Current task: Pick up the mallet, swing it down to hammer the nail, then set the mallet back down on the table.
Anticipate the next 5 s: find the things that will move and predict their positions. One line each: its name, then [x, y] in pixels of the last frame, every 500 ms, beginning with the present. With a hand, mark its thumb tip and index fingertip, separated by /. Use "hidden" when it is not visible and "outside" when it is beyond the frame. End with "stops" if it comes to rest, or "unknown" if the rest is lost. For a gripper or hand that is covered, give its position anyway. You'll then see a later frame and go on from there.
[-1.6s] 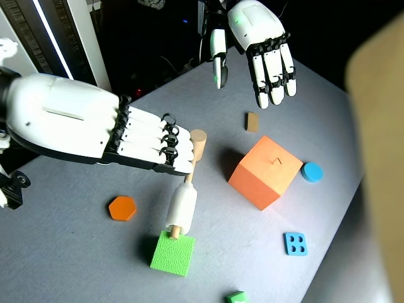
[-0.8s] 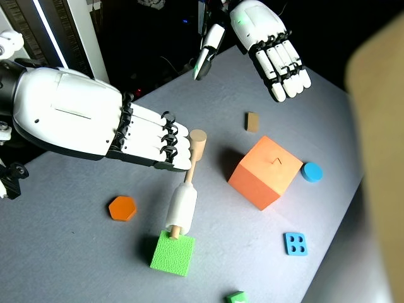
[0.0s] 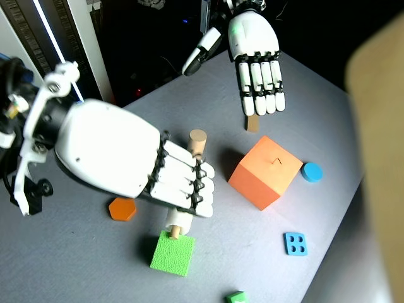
wooden mallet with white grip: [187, 186] [187, 186] [187, 186] [187, 186] [187, 186] [187, 186] [187, 186] [185, 185] [180, 182] [180, 175] [179, 174]
large green textured cube: [172, 253] [172, 253] [172, 253] [172, 253] [172, 253] [172, 253] [172, 253] [170, 254] [160, 259] stops
left robot hand: [155, 148]/[213, 171] [168, 157]/[219, 182] [181, 167]/[225, 193] [184, 178]/[226, 201] [182, 185]/[224, 208] [182, 187]/[223, 208] [181, 190]/[219, 206] [179, 193]/[205, 198] [174, 191]/[189, 193] [173, 180]/[189, 183] [167, 179]/[186, 182]
right robot hand: [185, 73]/[249, 114] [188, 80]/[246, 123] [191, 86]/[243, 131] [199, 91]/[252, 134] [198, 95]/[249, 138] [201, 99]/[252, 141] [201, 103]/[249, 144] [207, 107]/[254, 146] [211, 111]/[254, 147] [213, 113]/[254, 148] [213, 113]/[254, 148]

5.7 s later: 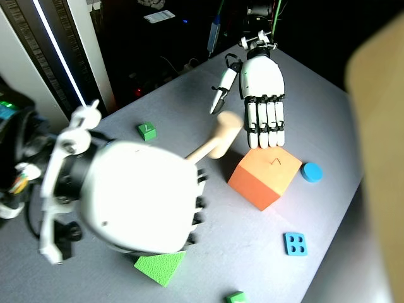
wooden mallet with white grip: [175, 175] [207, 180] [232, 182] [237, 175] [254, 173] [256, 175] [235, 183] [214, 190] [185, 184] [187, 172] [199, 164]
left robot hand: [158, 181]/[182, 184] [194, 177]/[221, 181] [221, 174]/[250, 179] [220, 171]/[246, 176] [234, 168]/[260, 176] [235, 170]/[260, 179] [214, 178]/[238, 188] [194, 186]/[216, 196] [172, 179]/[193, 184] [181, 167]/[199, 170] [194, 161]/[211, 164]

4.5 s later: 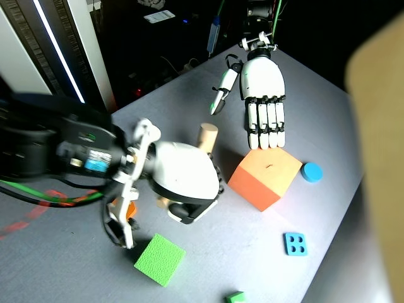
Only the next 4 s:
wooden mallet with white grip: [187, 172] [199, 164] [197, 169] [198, 176] [202, 188] stops
left robot hand: [181, 167]/[199, 170] [194, 161]/[211, 164] [191, 165]/[214, 169] [189, 165]/[221, 172] [188, 160]/[230, 170] [167, 155]/[205, 164] [142, 150]/[172, 157] [133, 150]/[154, 155] [135, 151]/[150, 155]
right robot hand: [213, 114]/[254, 148] [213, 112]/[256, 148] [219, 100]/[265, 136] [213, 91]/[258, 129] [209, 88]/[254, 126] [209, 88]/[249, 116] [210, 88]/[243, 103] [219, 94]/[241, 99] [227, 100]/[241, 100]

